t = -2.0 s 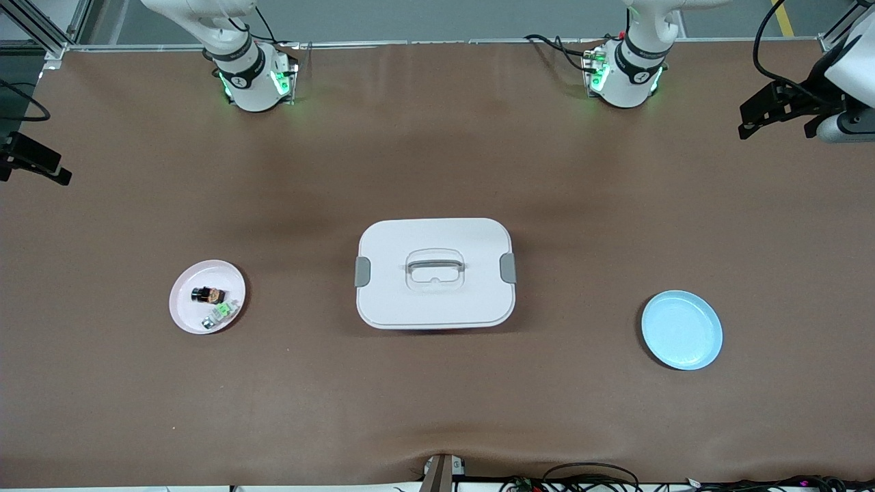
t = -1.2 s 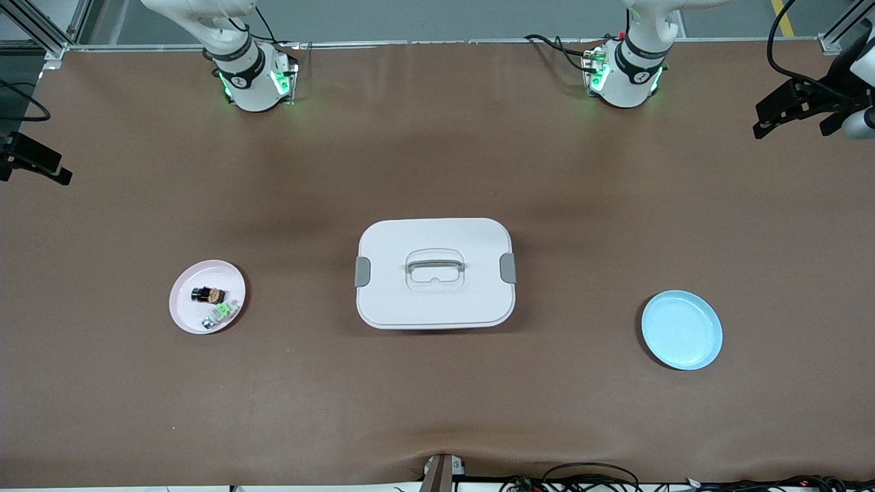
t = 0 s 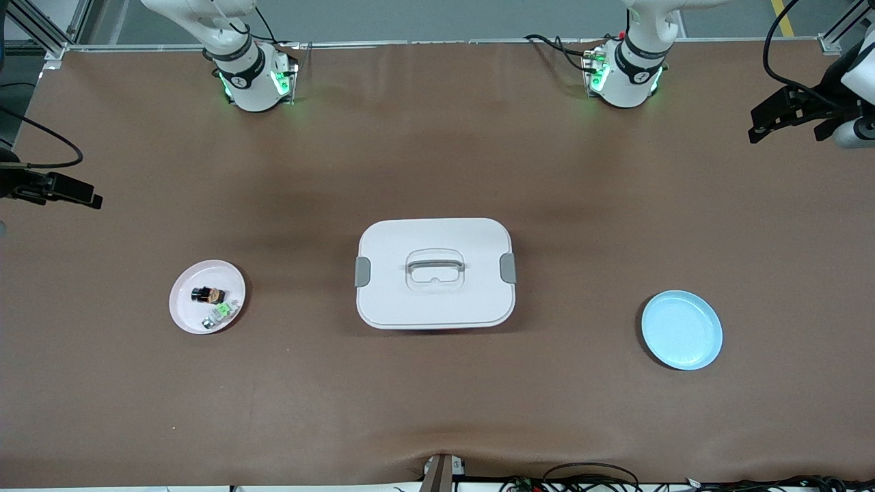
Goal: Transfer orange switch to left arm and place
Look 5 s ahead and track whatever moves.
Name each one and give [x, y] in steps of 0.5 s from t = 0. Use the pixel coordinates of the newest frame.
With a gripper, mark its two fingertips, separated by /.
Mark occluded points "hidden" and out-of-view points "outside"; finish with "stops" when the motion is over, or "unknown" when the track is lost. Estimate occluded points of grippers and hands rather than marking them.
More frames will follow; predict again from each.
robot's right gripper: [48, 199]/[98, 203] [75, 226]/[122, 229] [95, 254]/[139, 257] [139, 293]/[178, 297] [155, 292]/[191, 297] [170, 288]/[203, 294] [177, 290]/[211, 295] [189, 290]/[222, 295] stops

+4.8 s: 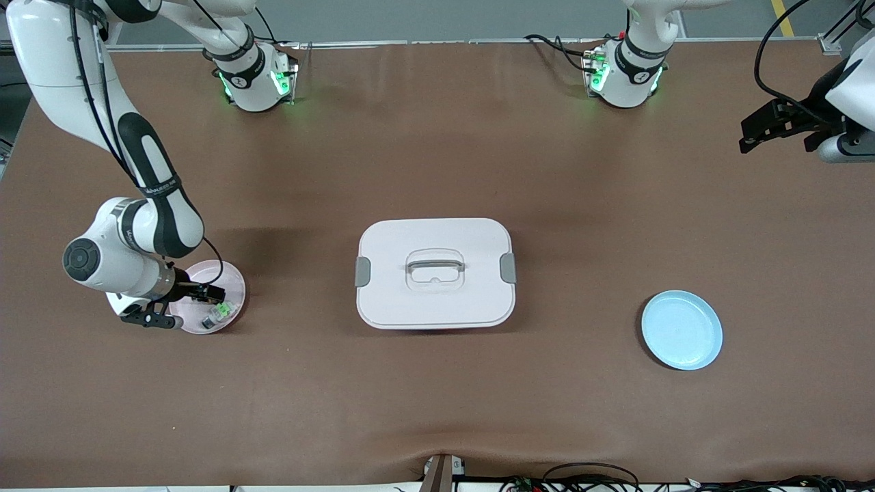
orange and black switch: [208, 295] [208, 295] [216, 290] [225, 286] [247, 276] [290, 261] [340, 244] [397, 221] [447, 198] [469, 190] [490, 181]
robot's left gripper: [744, 147]/[804, 146] [744, 153]/[804, 151] [742, 153]/[802, 151] [743, 153]/[802, 151] [742, 155]/[802, 154] [728, 155]/[787, 154] [668, 168]/[721, 175] [606, 161]/[651, 173] [562, 161]/[606, 180] [517, 159]/[558, 180] [505, 164]/[539, 178]
robot's right gripper: [187, 292]/[220, 296] [193, 293]/[218, 296] [197, 289]/[220, 292] [198, 279]/[220, 289] [241, 265]/[258, 285] [280, 249]/[291, 278] [337, 226]/[347, 259] [408, 202]/[415, 239] [449, 172]/[455, 210] [489, 165]/[489, 204] [508, 155]/[506, 195]

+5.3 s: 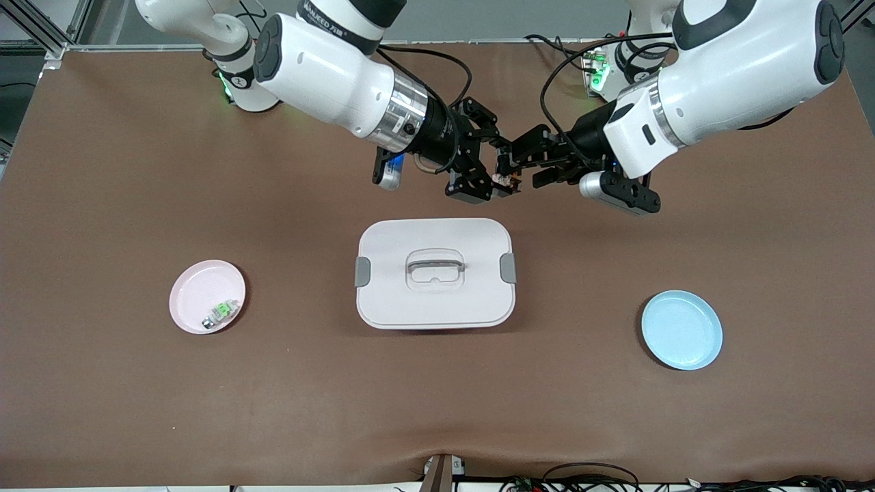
orange and black switch: [503, 176] [513, 172] [513, 172] [530, 181] [547, 190] [596, 223] [634, 254] [656, 279] [677, 305] [689, 323] [692, 329]
robot's left gripper: [503, 170]/[533, 181] [501, 170]/[523, 178] [504, 170]/[519, 175] [515, 170]/[530, 175] [536, 184]/[551, 189] [588, 219]/[604, 224] [625, 248]/[640, 253] [658, 278]/[672, 286] [677, 299]/[689, 309] [684, 313]/[692, 326] [688, 321]/[692, 334]
robot's right gripper: [512, 152]/[509, 192] [526, 145]/[521, 185] [526, 144]/[522, 184] [523, 141]/[514, 195] [504, 148]/[511, 194] [469, 161]/[499, 188] [383, 194]/[429, 195] [287, 218]/[337, 207] [191, 227]/[245, 223] [134, 229]/[191, 230] [86, 224]/[143, 230]

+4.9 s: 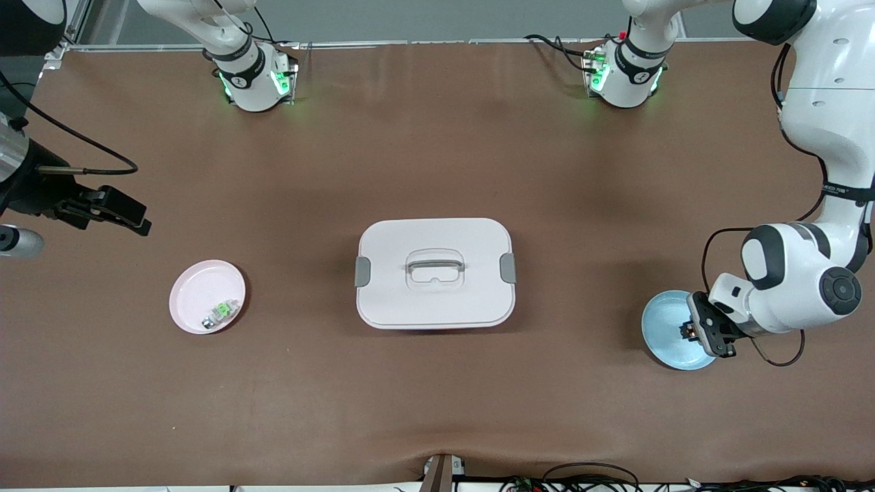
robot's left gripper: [689, 321]/[694, 335] [681, 319]/[685, 332] [676, 317]/[679, 331] [674, 315]/[677, 328] [675, 305]/[682, 341] [698, 301]/[714, 341] [711, 292]/[743, 327] [726, 288]/[770, 310] [744, 259]/[794, 270] [732, 239]/[782, 233] [768, 237]/[826, 234]
robot's right gripper: [90, 224]/[147, 229] [50, 226]/[108, 235] [9, 221]/[65, 234] outside/[43, 224] [46, 207]/[95, 225] [45, 203]/[93, 221] [47, 188]/[94, 207] [51, 187]/[100, 201] stops

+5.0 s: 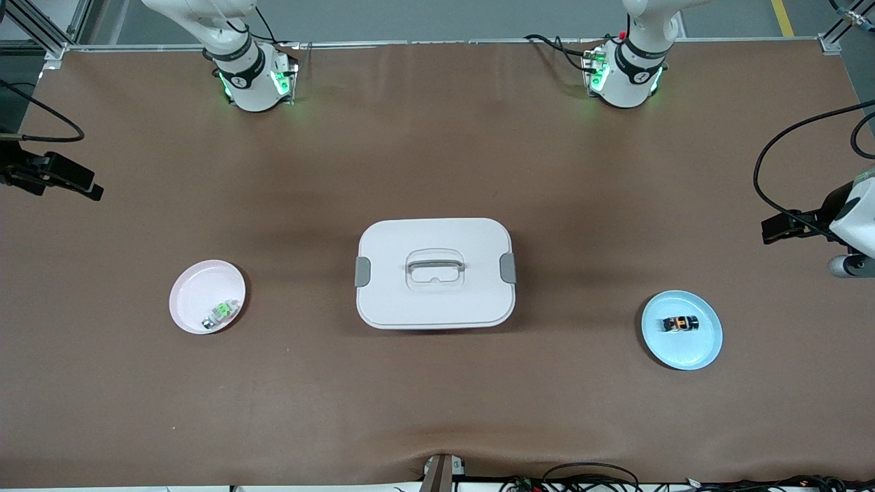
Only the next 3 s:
robot's left gripper: [767, 237]/[826, 234] [767, 234]/[827, 232] [771, 195]/[837, 193] [752, 176]/[815, 176] [733, 154]/[793, 152] [734, 146]/[795, 144] [737, 144]/[797, 143]

